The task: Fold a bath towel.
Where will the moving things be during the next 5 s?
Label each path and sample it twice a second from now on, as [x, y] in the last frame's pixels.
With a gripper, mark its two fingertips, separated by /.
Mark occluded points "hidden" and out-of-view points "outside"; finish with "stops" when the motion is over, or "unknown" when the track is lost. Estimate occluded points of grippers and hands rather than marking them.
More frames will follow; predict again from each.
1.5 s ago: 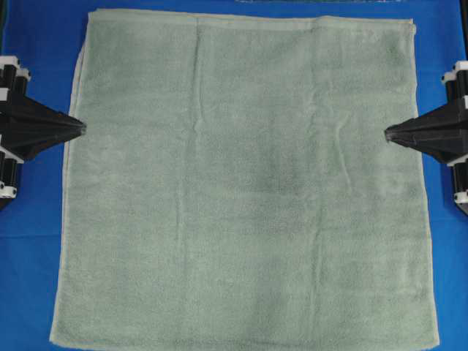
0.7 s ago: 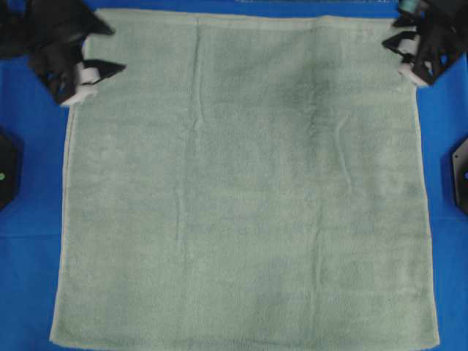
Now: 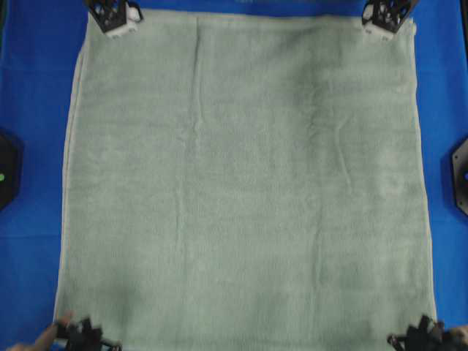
pale green bath towel: [246, 184] [246, 183] [246, 182] [246, 181] [246, 199] [246, 224] [244, 250] [244, 261] stops
robot's left gripper: outside/[145, 23] [151, 7]/[157, 36] [152, 23]/[153, 28] [151, 15]/[152, 21] [141, 54]/[142, 60] [132, 172]/[132, 179] [132, 284]/[131, 291] [127, 327]/[125, 335] [129, 347]/outside [137, 274]/[124, 319] [125, 185]/[120, 229]
robot's right gripper: [361, 26]/outside [359, 34]/[370, 3] [363, 35]/[368, 22] [368, 14]/outside [371, 58]/[375, 44] [370, 193]/[373, 178] [382, 327]/[381, 309] outside outside [390, 344]/[391, 294] [387, 210]/[403, 169]

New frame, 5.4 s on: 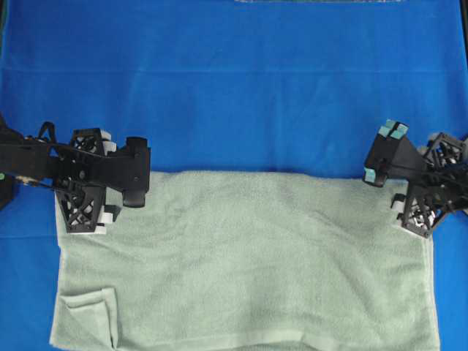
pale green bath towel: [244, 263] [244, 263] [241, 260] [236, 239] [241, 214] [259, 190] [307, 188] [328, 201] [262, 186] [243, 176] [242, 176]
robot's left gripper: [122, 174]/[119, 213] [116, 172]/[115, 205] [100, 179]/[100, 191] [82, 190]/[80, 205] [87, 268]/[86, 284] [152, 322]/[151, 340] outside [189, 333]/[190, 350] [102, 224]/[106, 236] [96, 194]/[104, 223] [84, 179]/[97, 225]
robot's right gripper: [388, 204]/[404, 166] [383, 197]/[392, 175] [371, 197]/[378, 180] [383, 197]/[388, 175] [364, 98]/[378, 76] outside [412, 15]/outside [403, 40]/[421, 21] [310, 19]/[322, 2] [287, 25]/outside [358, 61]/[384, 23]

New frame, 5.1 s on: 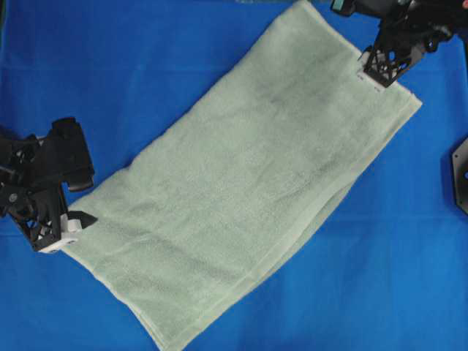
pale green bath towel: [242, 176] [242, 176] [242, 176] [240, 178] [234, 184] [212, 202] [199, 213] [199, 213] [198, 212] [195, 211] [193, 208]
robot's left gripper: [84, 179]/[96, 225] [85, 179]/[96, 226] [85, 179]/[96, 225] [85, 179]/[96, 226] [85, 179]/[96, 225] [85, 179]/[96, 226] [89, 180]/[99, 227] [106, 206]/[96, 258] [111, 288]/[72, 327] [152, 288]/[122, 326] [141, 287]/[135, 295]
robot's right gripper: [362, 67]/[388, 30] [355, 86]/[379, 53] [360, 88]/[376, 66] [360, 83]/[371, 68] [315, 127]/[325, 109] [244, 221]/[251, 200] [230, 223]/[237, 202] [226, 238]/[240, 192] [262, 204]/[278, 158] [270, 198]/[287, 152] [284, 201]/[300, 155]

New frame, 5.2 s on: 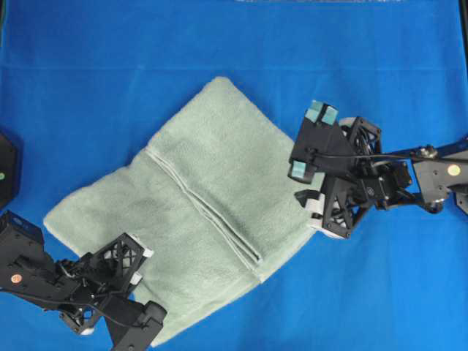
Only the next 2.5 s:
pale green bath towel: [192, 207] [209, 191] [234, 178] [238, 178] stops
robot's left gripper: [135, 276]/[129, 284] [159, 226]/[152, 234] [280, 164]/[271, 169] [302, 155]/[281, 176] [287, 124]/[273, 167] [210, 132]/[198, 188]
robot's right gripper: [290, 201]/[306, 155] [329, 193]/[344, 147] [351, 189]/[366, 144] [349, 186]/[363, 140] [348, 184]/[361, 137] [354, 162]/[365, 107]

